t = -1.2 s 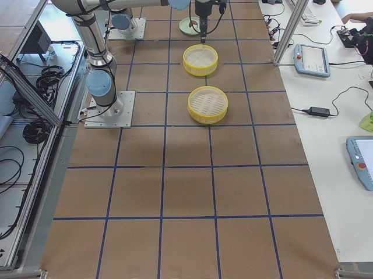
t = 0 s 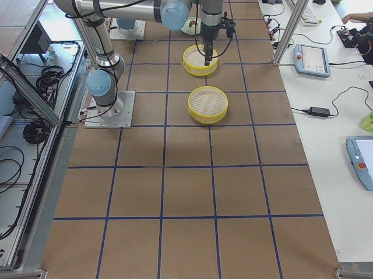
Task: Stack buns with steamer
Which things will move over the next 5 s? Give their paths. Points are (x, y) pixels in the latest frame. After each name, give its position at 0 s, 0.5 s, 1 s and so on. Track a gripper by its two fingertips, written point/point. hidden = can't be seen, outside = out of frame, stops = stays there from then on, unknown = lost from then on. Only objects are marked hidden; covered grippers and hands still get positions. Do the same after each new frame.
yellow steamer basket: (207, 105) (207, 105) (207, 105) (207, 105) (205, 105) (203, 105) (205, 104) (208, 94) (210, 74) (206, 63) (202, 53)
right gripper: (207, 65)/(207, 62) (207, 85)/(207, 81) (207, 106)/(207, 101) (206, 126)/(206, 120) (206, 124)/(206, 120) (207, 122)/(207, 119) (209, 121)/(209, 118) (212, 110)/(212, 108) (212, 87)/(212, 85) (207, 75)/(207, 73) (203, 65)/(203, 62)
left gripper: outside outside outside (192, 29)/(194, 26) (194, 28)/(195, 26) (195, 28)/(196, 26) (197, 32)/(198, 30) (200, 35)/(200, 32) (203, 36)/(203, 33) stops

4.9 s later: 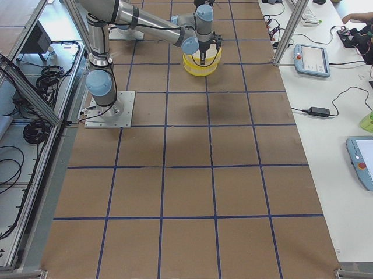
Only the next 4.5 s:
brown bun: hidden hidden hidden hidden hidden hidden (203, 41) (206, 47) (208, 49) (210, 51)
right gripper: (203, 65)/(203, 62) (202, 65)/(202, 62) (202, 65)/(202, 63) (201, 66)/(201, 63) (206, 59)/(206, 56) (201, 54)/(201, 50) (195, 48)/(196, 44) (195, 45)/(196, 42) (197, 45)/(198, 42) (200, 44)/(200, 41)
left gripper: (204, 38)/(204, 35) (201, 34)/(201, 31) (198, 30)/(198, 27) (195, 26)/(195, 23) (195, 26)/(196, 23) (198, 33)/(199, 30) (202, 41)/(203, 38) (206, 42)/(207, 38) (204, 38)/(204, 35) (201, 34)/(202, 31)

